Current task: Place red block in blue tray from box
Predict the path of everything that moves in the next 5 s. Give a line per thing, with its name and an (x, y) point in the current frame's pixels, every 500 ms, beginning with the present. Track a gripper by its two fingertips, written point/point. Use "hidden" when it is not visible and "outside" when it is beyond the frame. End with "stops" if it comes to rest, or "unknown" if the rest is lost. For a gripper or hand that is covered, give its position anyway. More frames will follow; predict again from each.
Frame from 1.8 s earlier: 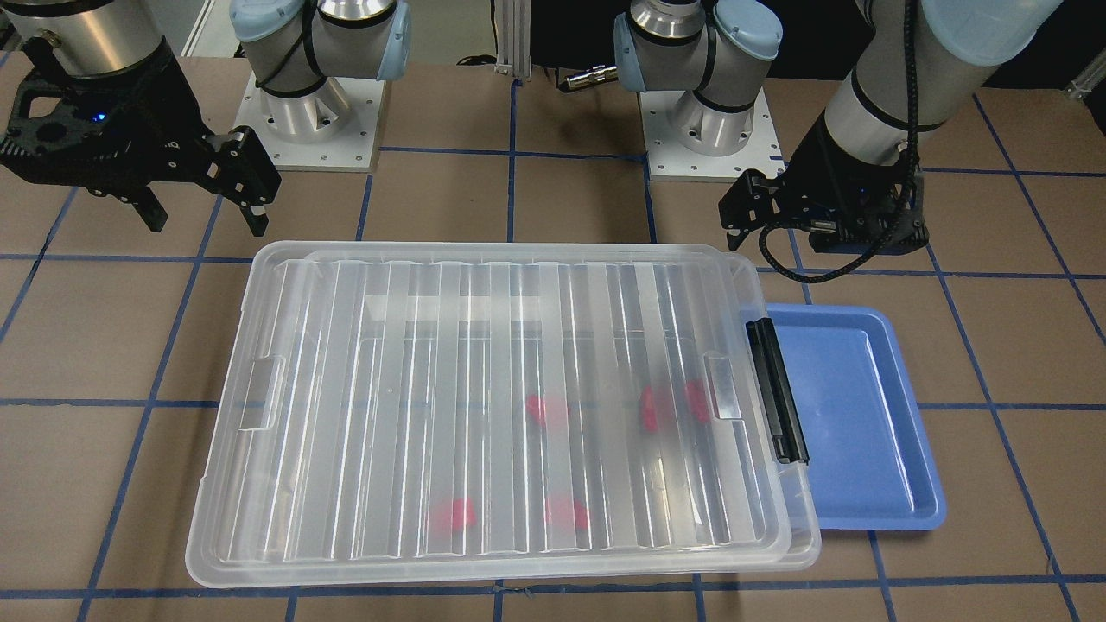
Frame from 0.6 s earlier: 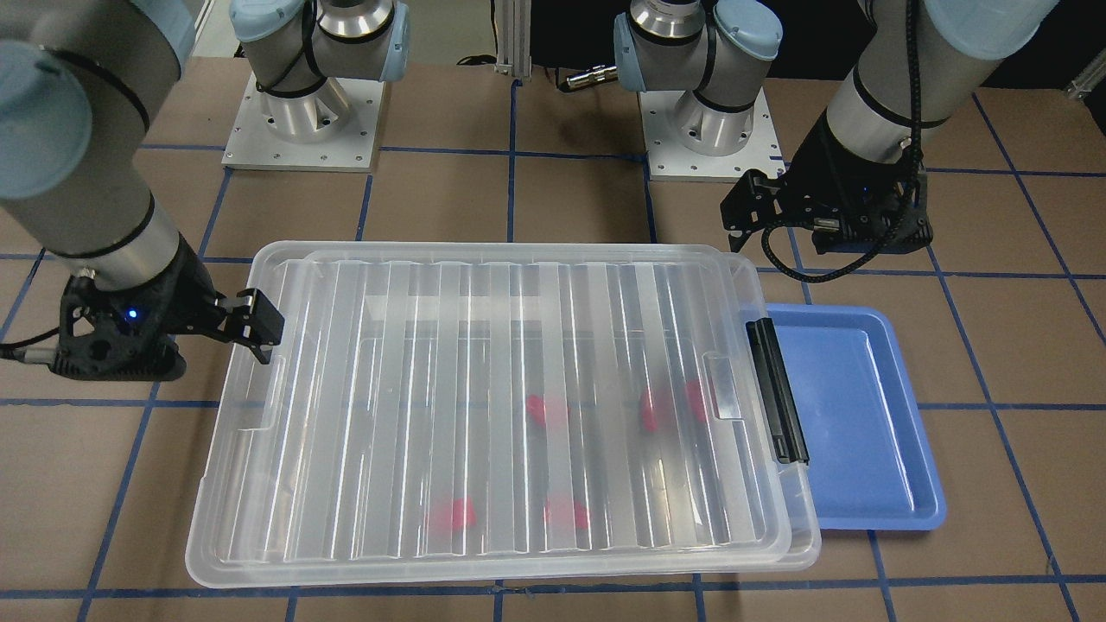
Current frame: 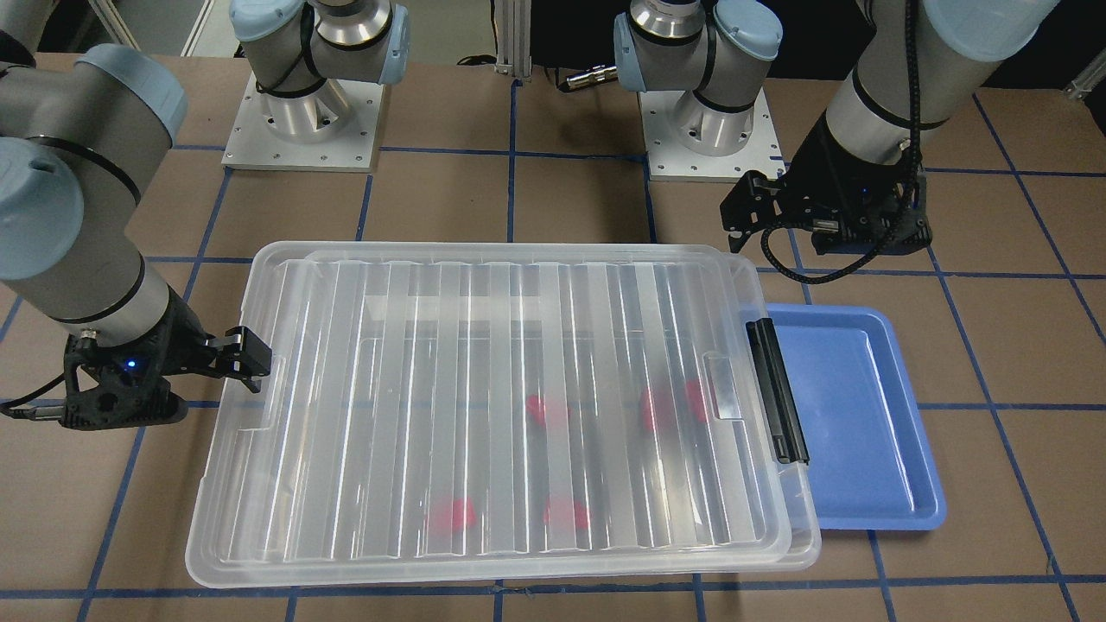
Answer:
clear plastic box lid: (493, 409) (467, 412) (431, 413) (374, 411) (316, 410) (304, 409) stops
robot's left gripper: (812, 249)/(735, 247) (816, 252)/(739, 251) (834, 253)/(755, 254) (837, 263)/(759, 265) (813, 295)/(734, 294) (770, 322)/(696, 316) (732, 344)/(673, 333) (703, 361)/(651, 350) (689, 373)/(643, 364) (683, 391)/(639, 381) (678, 398)/(635, 389)
robot's right gripper: (255, 384)/(171, 392) (244, 395)/(160, 405) (181, 406)/(95, 414) (106, 403)/(18, 407) (53, 393)/outside (41, 390)/outside (36, 335)/outside (121, 250)/(15, 249) (260, 242)/(162, 235) (282, 242)/(186, 234) (282, 243)/(185, 235)

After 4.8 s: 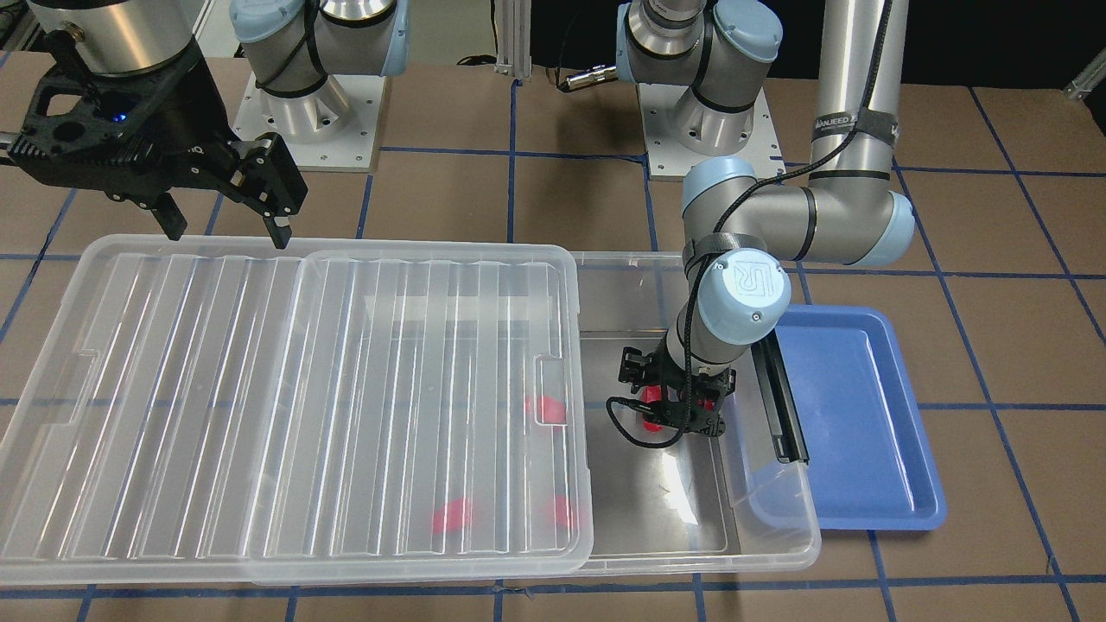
red block: (653, 408) (653, 408) (653, 408) (655, 408) (691, 401) (781, 380) (840, 375) (848, 394) (856, 412) (855, 421) (849, 423)
robot's left gripper: (681, 396)/(637, 387) (675, 399)/(636, 390) (670, 399)/(638, 392) (663, 400)/(645, 396) (675, 390)/(656, 386) (736, 353)/(713, 349) (881, 356)/(858, 356) (891, 380)/(871, 381) (859, 401)/(841, 401) stops
robot's right gripper: (282, 243)/(185, 234) (282, 244)/(186, 236) (282, 245)/(186, 236) (283, 245)/(186, 237) (283, 245)/(187, 237) (283, 245)/(187, 237) (284, 246)/(188, 238) (245, 257)/(145, 253) (44, 283)/outside outside (22, 378)/outside

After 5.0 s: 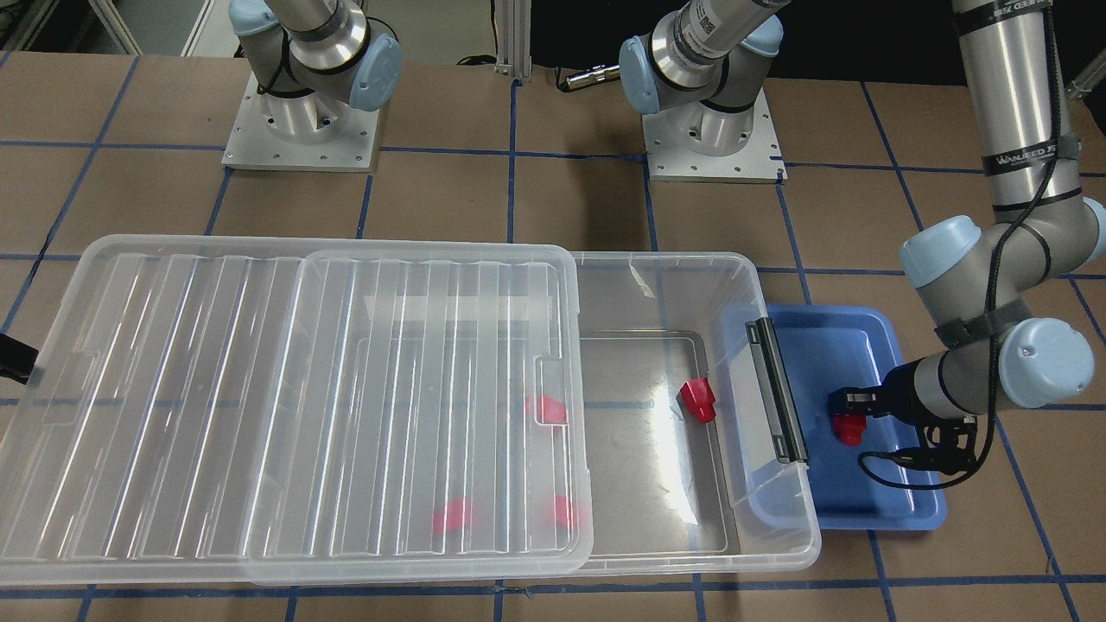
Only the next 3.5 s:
clear plastic box lid: (304, 409) (364, 410) (423, 411) (475, 411) (515, 409) stops
robot's left gripper: (861, 410)/(837, 409) (911, 407)/(850, 407) (980, 357)/(907, 359) (933, 284)/(848, 287) (847, 259)/(764, 258) (825, 248)/(741, 243) stops
robot's right gripper: (28, 379)/outside (85, 391)/(7, 393) (149, 399)/(72, 406) (223, 400)/(145, 407) (230, 409)/(147, 416) (198, 349)/(100, 353) (295, 267)/(195, 263) (329, 242)/(231, 237)

